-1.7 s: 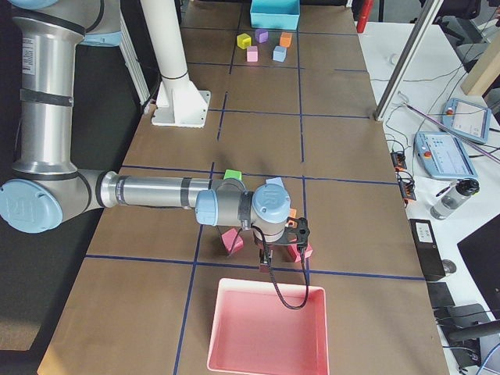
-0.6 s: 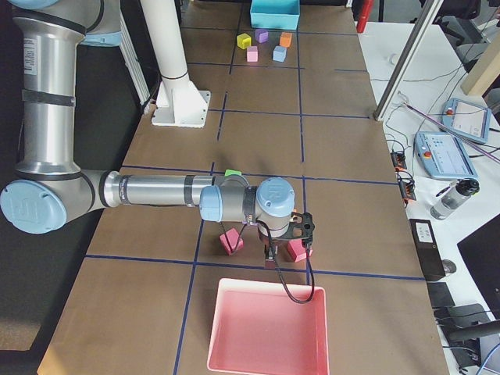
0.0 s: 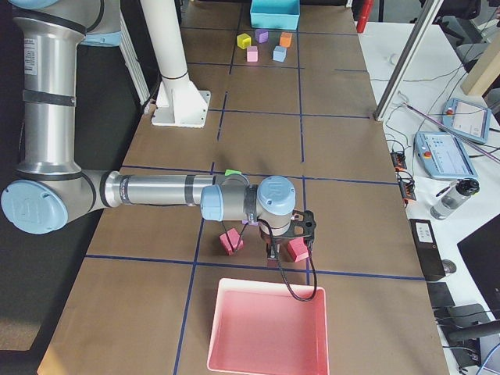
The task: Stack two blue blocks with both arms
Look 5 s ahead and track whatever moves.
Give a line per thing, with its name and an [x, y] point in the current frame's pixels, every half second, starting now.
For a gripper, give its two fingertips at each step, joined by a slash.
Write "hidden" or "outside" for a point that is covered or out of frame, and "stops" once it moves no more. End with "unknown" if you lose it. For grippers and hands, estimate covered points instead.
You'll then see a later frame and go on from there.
light blue block: hidden hidden hidden hidden [275, 187] [275, 187] [275, 187] [276, 187] [276, 186] [278, 172] [280, 141]
robot's right gripper: [273, 233]/[272, 260] [290, 220]/[292, 247] [300, 196]/[303, 221] [291, 177]/[295, 198] [286, 173]/[288, 193] [279, 169]/[281, 187] [275, 175]/[278, 192] [274, 179]/[277, 196] [273, 183]/[276, 194] [279, 169]/[281, 179] [285, 132]/[287, 141]

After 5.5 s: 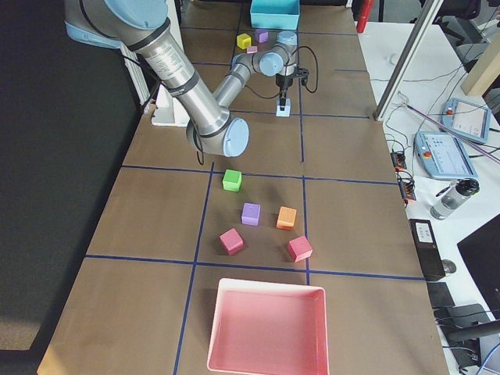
robot's left gripper: outside outside outside outside outside outside outside outside [277, 11]/[272, 17] [283, 31]/[278, 38] [282, 44]/[278, 51]
robot's right gripper: [283, 105]/[282, 111] [284, 99]/[283, 104] [284, 102]/[282, 108] [283, 105]/[282, 111] [284, 102]/[282, 111] [289, 92]/[286, 103] [290, 69]/[287, 81] [298, 84]/[296, 99] [300, 117]/[303, 135] [300, 135]/[304, 154] [300, 141]/[305, 161]

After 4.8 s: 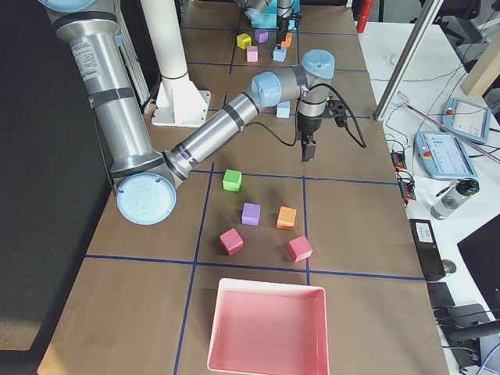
light blue block: [280, 54] [280, 54] [279, 54] [281, 52] [284, 48] [285, 55] [286, 72] [286, 88] [287, 95] stops
robot's left gripper: [282, 42]/[278, 49] [280, 47]/[276, 55] [279, 50]/[274, 58] [278, 52]/[275, 56] [280, 44]/[278, 49] [284, 53]/[283, 59] [284, 76]/[283, 82] [282, 86]/[282, 92] [284, 95]/[284, 101] stops
robot's right gripper: [300, 140]/[305, 160] [301, 142]/[305, 162] [301, 142]/[305, 162] [301, 142]/[306, 162] [302, 144]/[307, 165] [294, 162]/[299, 186] [281, 185]/[285, 211] stops

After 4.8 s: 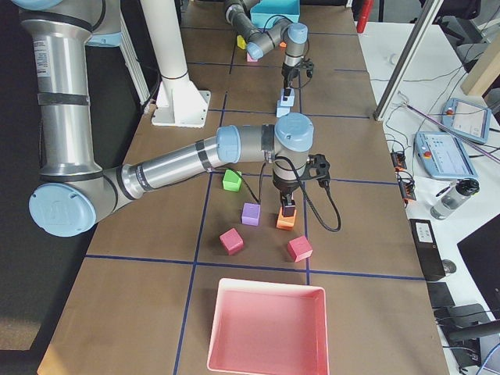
robot's left gripper: [283, 95]/[283, 101] [283, 95]/[283, 101] [283, 95]/[283, 101] [283, 91]/[283, 102] [282, 88]/[282, 98] [283, 65]/[281, 74] [288, 35]/[285, 43] [290, 9]/[286, 17] outside outside outside
robot's right gripper: [281, 187]/[285, 213] [282, 187]/[286, 213] [282, 188]/[286, 214] [282, 190]/[286, 216] [282, 190]/[286, 216] [282, 194]/[285, 221] [273, 213]/[274, 240] [266, 223]/[268, 251] stops

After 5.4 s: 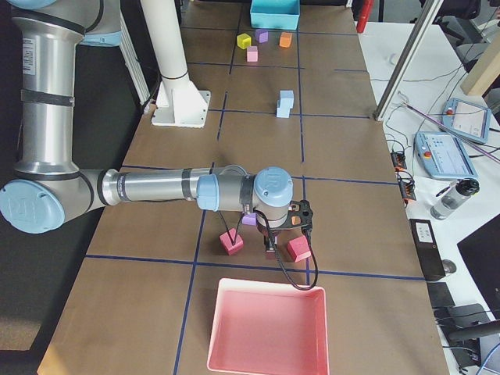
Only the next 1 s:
robot's right gripper: [269, 225]/[270, 253] [268, 230]/[269, 259] [268, 238]/[267, 267]

